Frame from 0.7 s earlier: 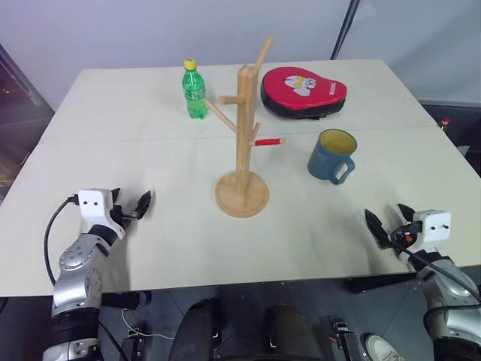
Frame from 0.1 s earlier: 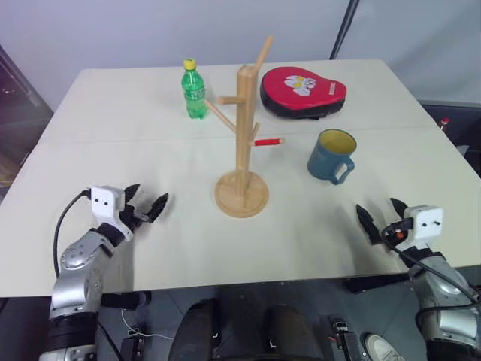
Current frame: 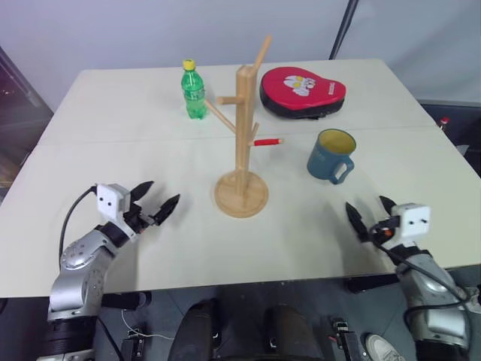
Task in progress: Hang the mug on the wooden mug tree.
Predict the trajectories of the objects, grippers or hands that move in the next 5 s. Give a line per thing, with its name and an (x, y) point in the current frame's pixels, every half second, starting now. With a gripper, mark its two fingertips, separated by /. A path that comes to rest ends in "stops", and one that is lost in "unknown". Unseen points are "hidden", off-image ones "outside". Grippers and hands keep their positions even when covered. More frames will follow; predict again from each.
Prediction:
blue mug with yellow interior: (331, 156) (331, 156) (331, 156) (331, 156) (332, 156) (335, 155) (335, 155) (336, 155) (336, 155) (335, 162) (331, 168)
left gripper: (154, 181)/(180, 194) (182, 188)/(204, 210) (209, 196)/(227, 225) (226, 199)/(241, 234) (227, 197)/(242, 232) (228, 197)/(243, 231) (228, 198)/(243, 232) (229, 194)/(244, 229) (233, 184)/(249, 221) (236, 180)/(253, 219) (225, 184)/(242, 219)
right gripper: (346, 202)/(379, 196) (343, 195)/(366, 191) (340, 189)/(353, 186) (333, 183)/(340, 181) (329, 179)/(336, 178) (339, 178)/(349, 178) (340, 175)/(363, 175) (343, 173)/(371, 172) (345, 171)/(366, 169) (347, 170)/(360, 164) (349, 168)/(358, 161)

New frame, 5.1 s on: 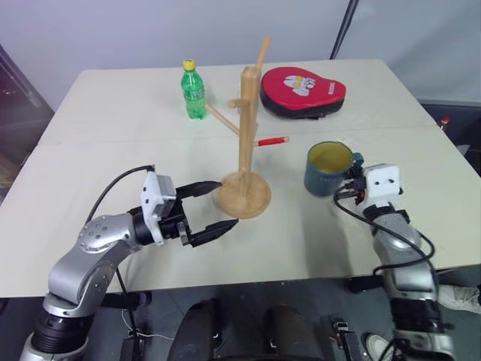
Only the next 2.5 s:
blue mug with yellow interior: (331, 168) (294, 175) (283, 169) (270, 167) (265, 172) (266, 175)
left gripper: (222, 184)/(239, 220) (202, 177)/(219, 208) (196, 174)/(214, 205) (197, 167)/(216, 199) (197, 162)/(216, 194) (164, 171)/(188, 188)
right gripper: (349, 168)/(357, 161) (312, 158)/(316, 148) (299, 148)/(303, 138) (286, 147)/(290, 137) (281, 149)/(290, 128) (310, 162)/(326, 144)

